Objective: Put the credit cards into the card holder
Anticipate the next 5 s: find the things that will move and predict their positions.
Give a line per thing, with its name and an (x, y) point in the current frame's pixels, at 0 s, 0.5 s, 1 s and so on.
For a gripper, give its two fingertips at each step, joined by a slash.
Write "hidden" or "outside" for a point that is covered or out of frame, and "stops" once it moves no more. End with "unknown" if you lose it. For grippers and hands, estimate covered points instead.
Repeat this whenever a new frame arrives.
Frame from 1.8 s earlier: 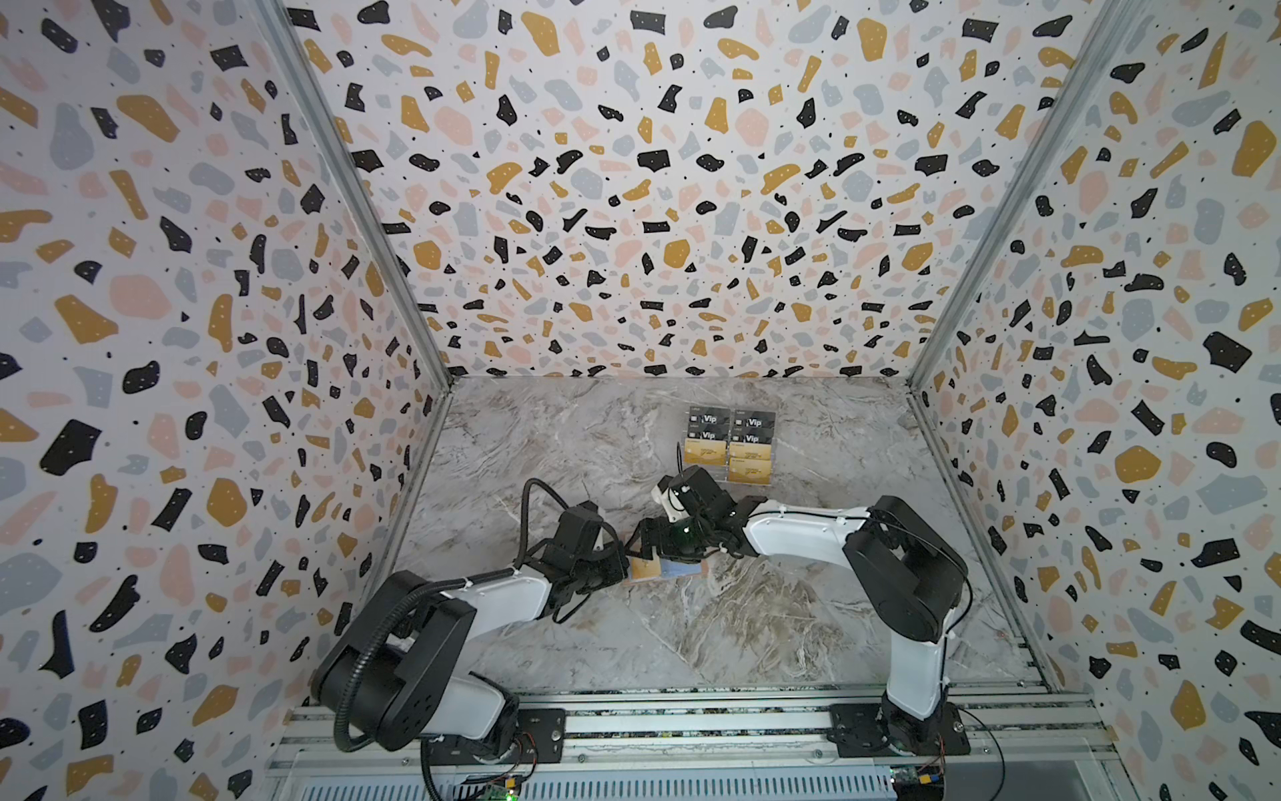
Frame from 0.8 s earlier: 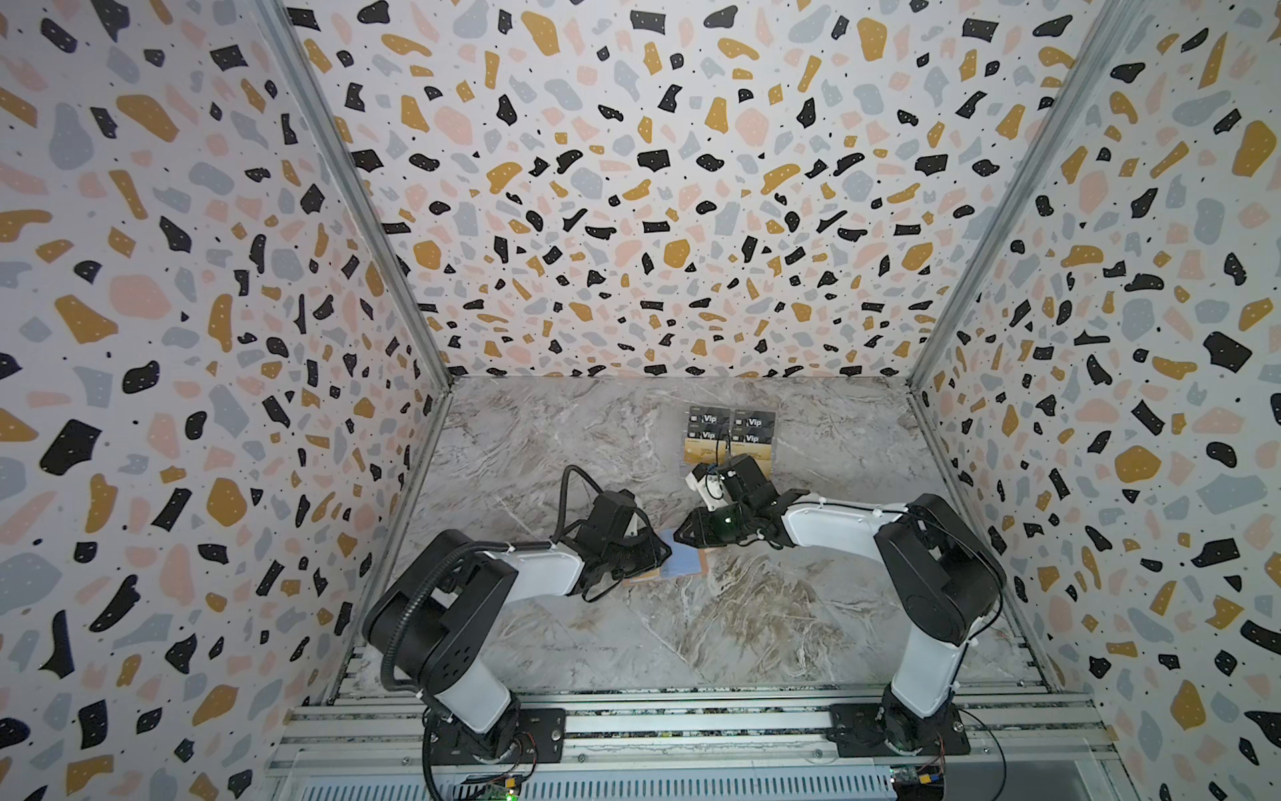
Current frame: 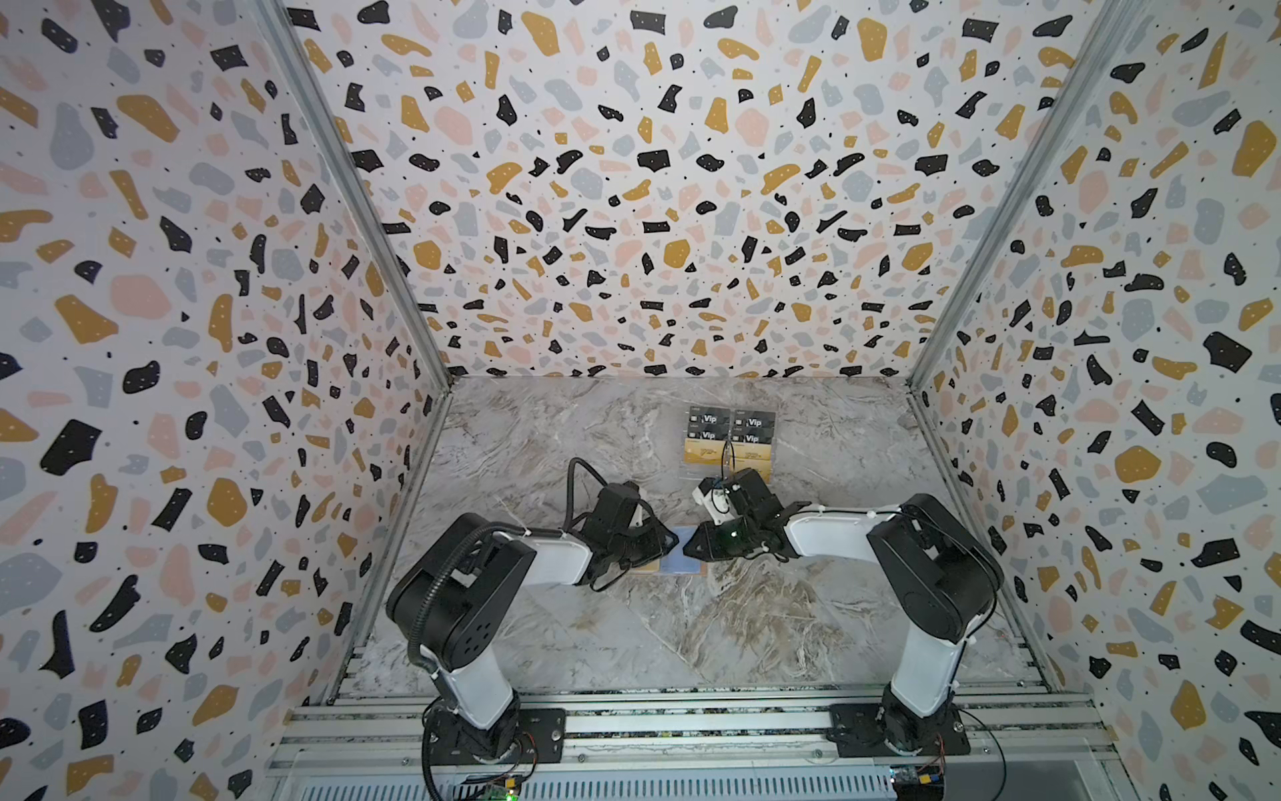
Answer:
robot's left gripper: (668, 546)/(679, 541) (672, 546)/(681, 542) (676, 548)/(683, 545) (681, 550)/(681, 550) (679, 551)/(679, 551) (682, 550)/(682, 550) (680, 552)/(687, 549) (663, 550)/(677, 546) (633, 541)/(645, 537) (642, 551)/(650, 549) (651, 555)/(657, 553)
robot's right gripper: (684, 552)/(690, 551) (687, 552)/(692, 552) (686, 553)/(691, 552) (688, 551)/(694, 551) (702, 538)/(709, 539) (701, 550)/(706, 550) (689, 551)/(693, 551) (685, 554)/(690, 554) (668, 555)/(672, 555) (660, 552)/(664, 552) (676, 546)/(682, 546)

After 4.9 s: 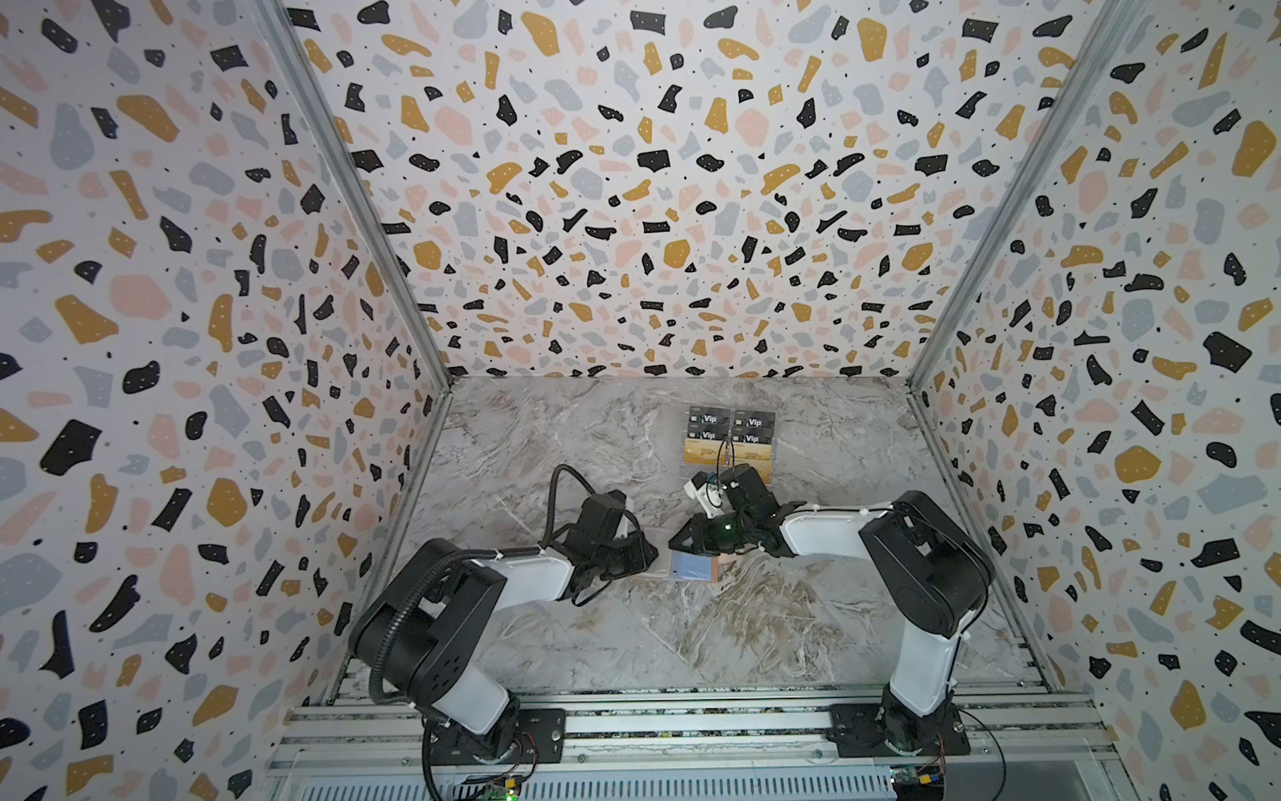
robot's left gripper: (651, 555)/(657, 554) (651, 555)/(657, 553) (652, 532)/(659, 530) stops
robot's right gripper: (669, 544)/(675, 545) (691, 480)/(706, 478) (723, 455)/(740, 446) (730, 457)/(745, 445) (733, 461)/(747, 447) (734, 472)/(746, 457) (737, 476)/(747, 461) (731, 455)/(740, 438) (732, 454)/(740, 439) (737, 456)/(745, 442) (740, 465)/(747, 450)

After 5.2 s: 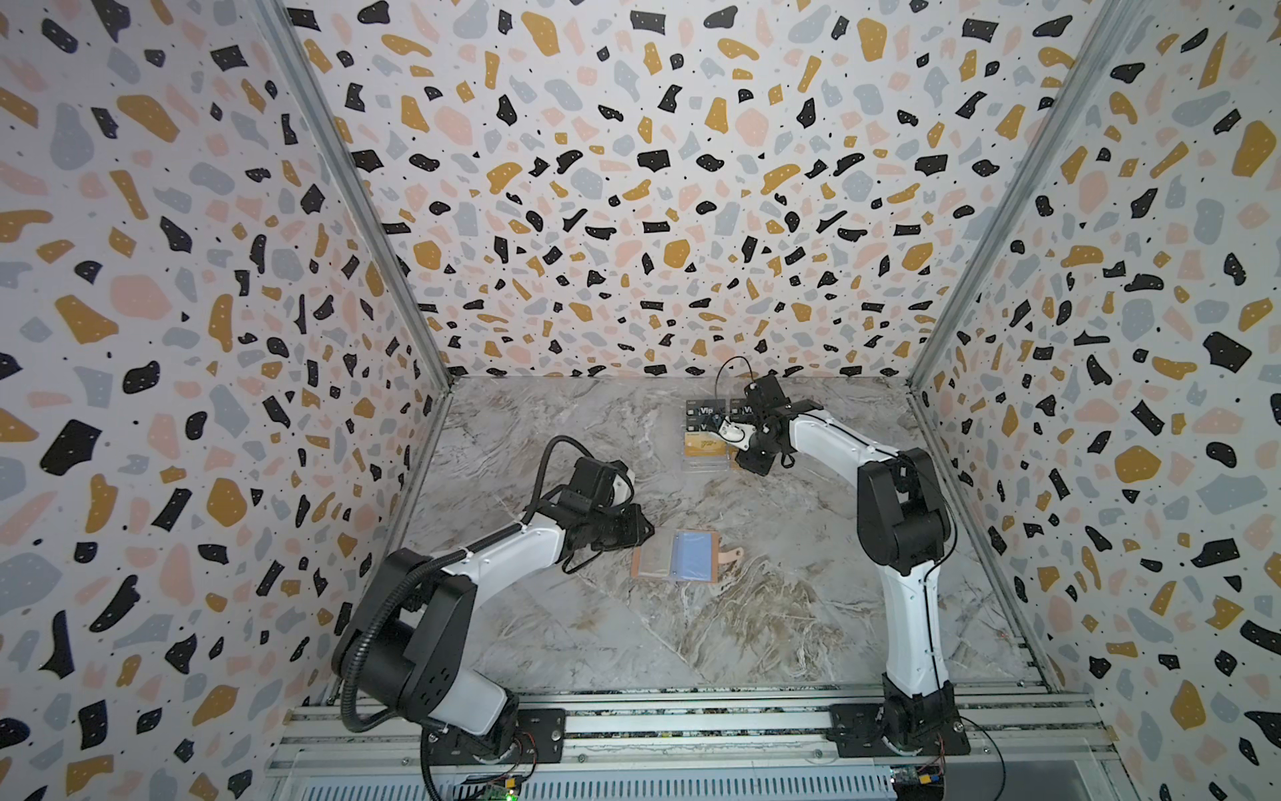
gold credit card: hidden hidden hidden hidden hidden (712, 482) (676, 559) (685, 541) stops
robot's left gripper: (645, 533)/(653, 531) (646, 534)/(654, 532) (646, 535)/(655, 533) (647, 535)/(655, 533) (639, 534)/(648, 532) (625, 516)/(633, 515) (647, 539)/(649, 539) stops
robot's right gripper: (740, 467)/(747, 452) (740, 464)/(745, 453) (741, 463)/(744, 457) (740, 454)/(740, 453) (736, 449)/(736, 448) (709, 480)/(709, 480) (678, 551)/(678, 552) (686, 534)/(687, 535) stops

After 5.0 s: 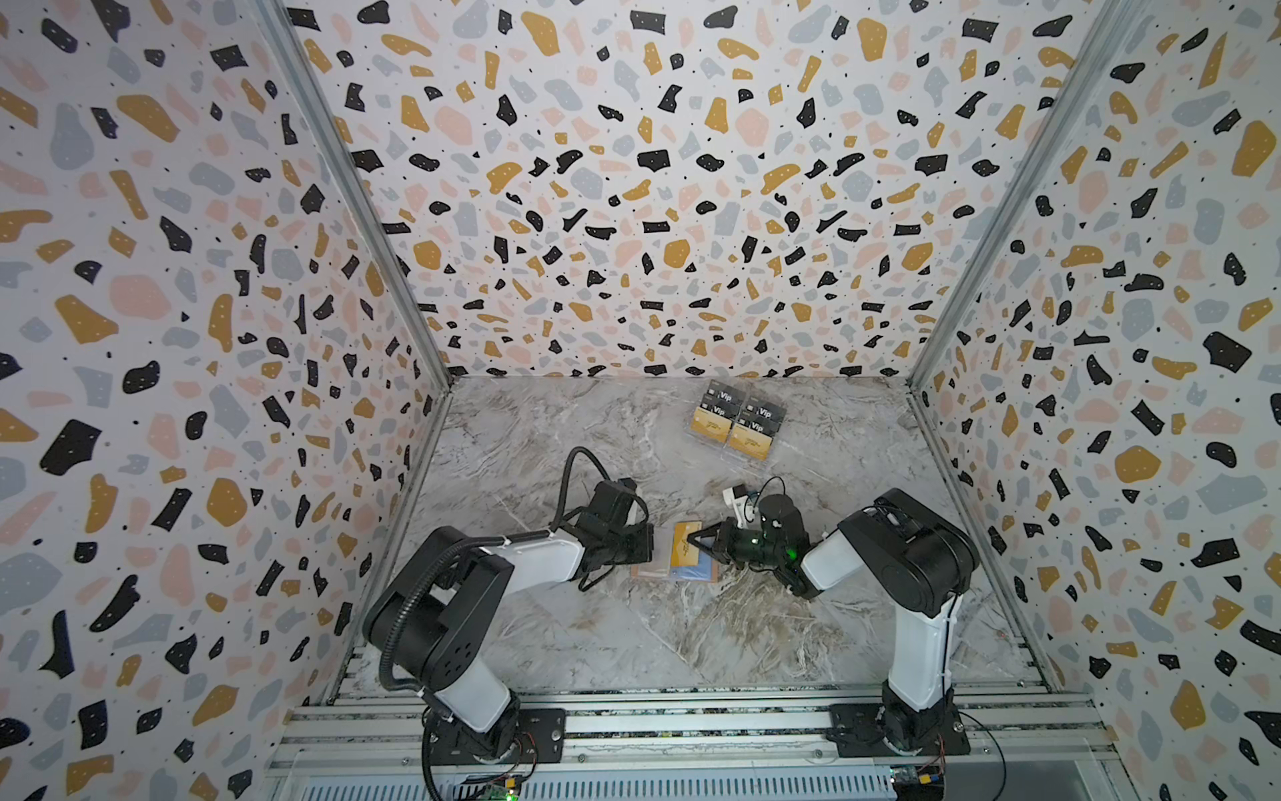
robot's right gripper: (689, 538)/(689, 538) (686, 539)/(686, 540) (682, 545)/(682, 545) (685, 549)/(685, 549) (683, 547)/(683, 548) (673, 545)/(676, 548) (657, 533)/(676, 536) (663, 539)/(688, 537) (664, 546)/(689, 541) (673, 541)/(704, 534) (668, 553)/(698, 548)

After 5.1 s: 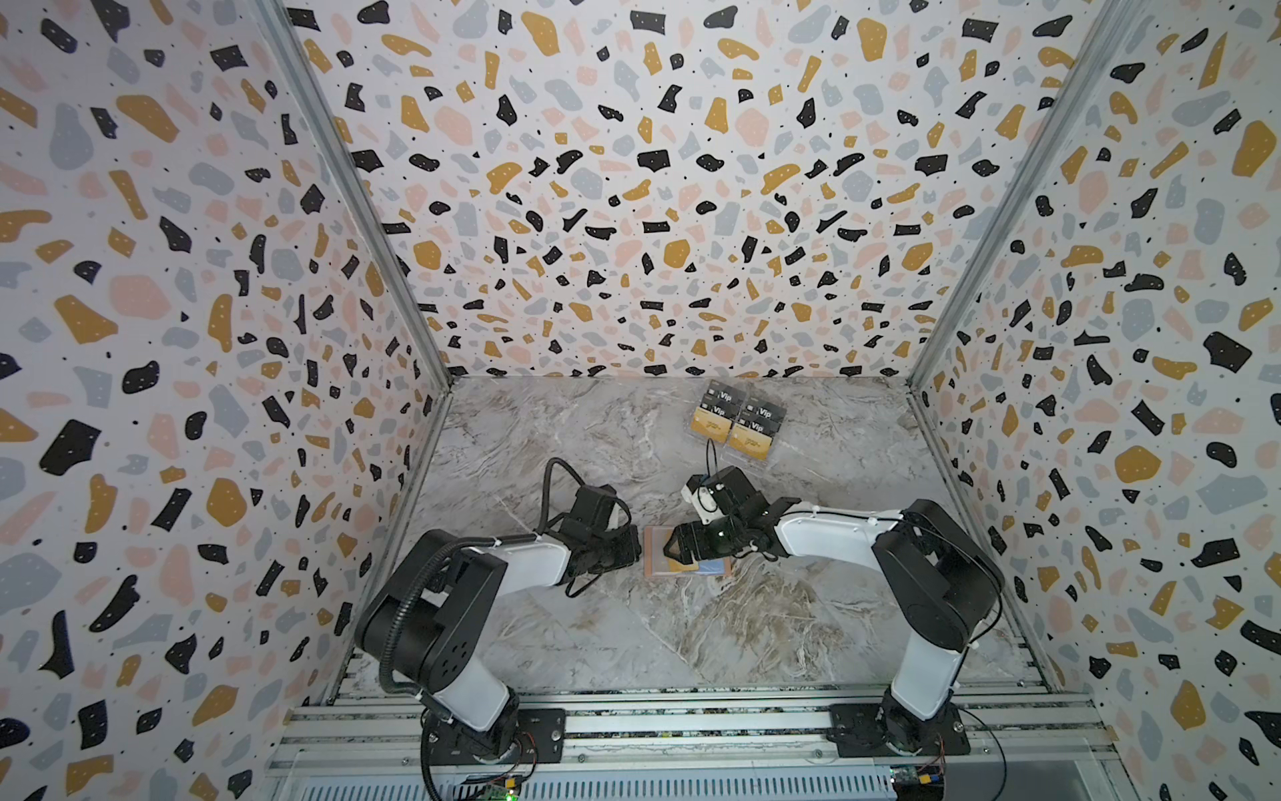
robot's left gripper: (640, 551)/(640, 551) (642, 553)/(642, 553) (635, 554)/(642, 551) (671, 534)/(680, 532) (690, 544)/(699, 541) (693, 544)/(705, 540) stops
robot's right gripper: (665, 553)/(694, 547) (652, 555)/(682, 551) (660, 553)/(691, 551) (704, 542)/(712, 541) (714, 552)/(717, 552) stops

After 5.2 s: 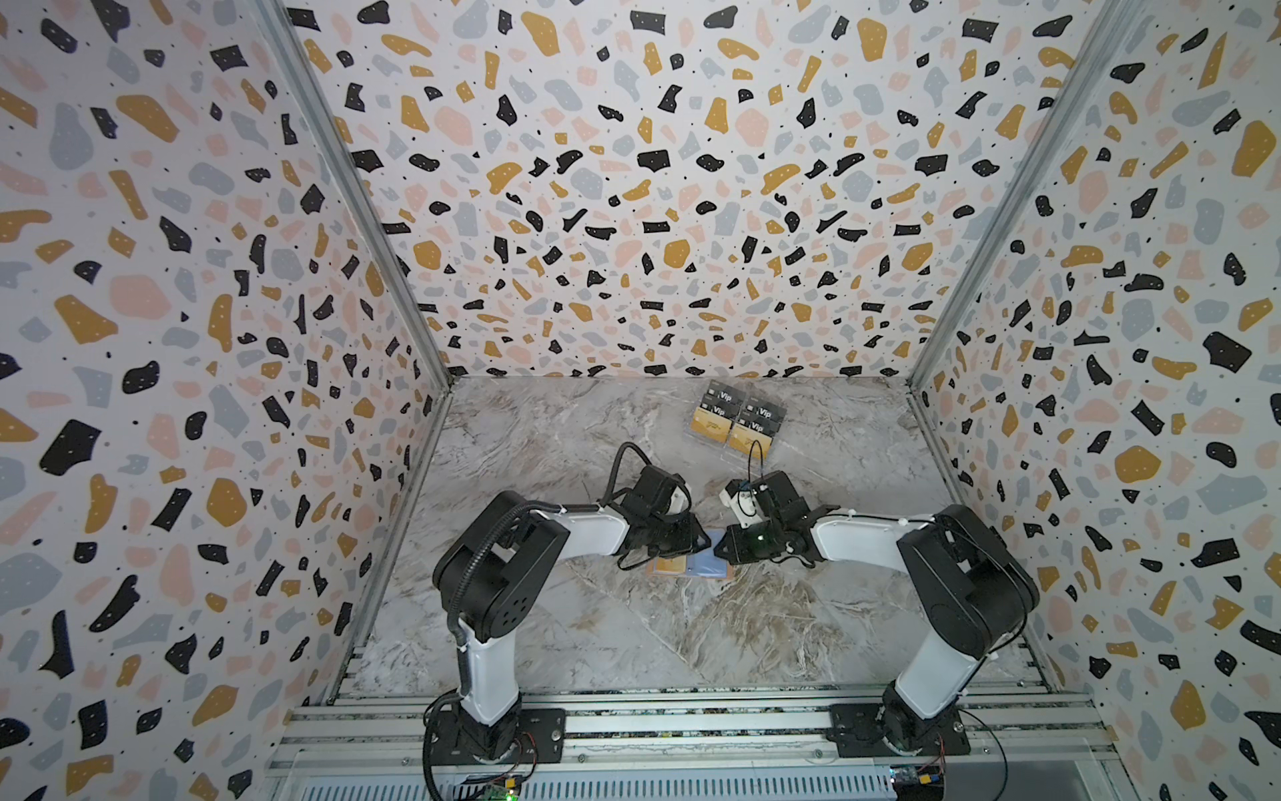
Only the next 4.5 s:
robot's left gripper: (697, 547)/(709, 544) (695, 545)/(710, 543) (697, 547)/(710, 544) (701, 549)/(712, 544) (706, 551)/(710, 549) (707, 552)/(707, 552) (705, 550)/(705, 549) (705, 547)/(705, 547) (701, 551)/(706, 548) (662, 524)/(671, 522)

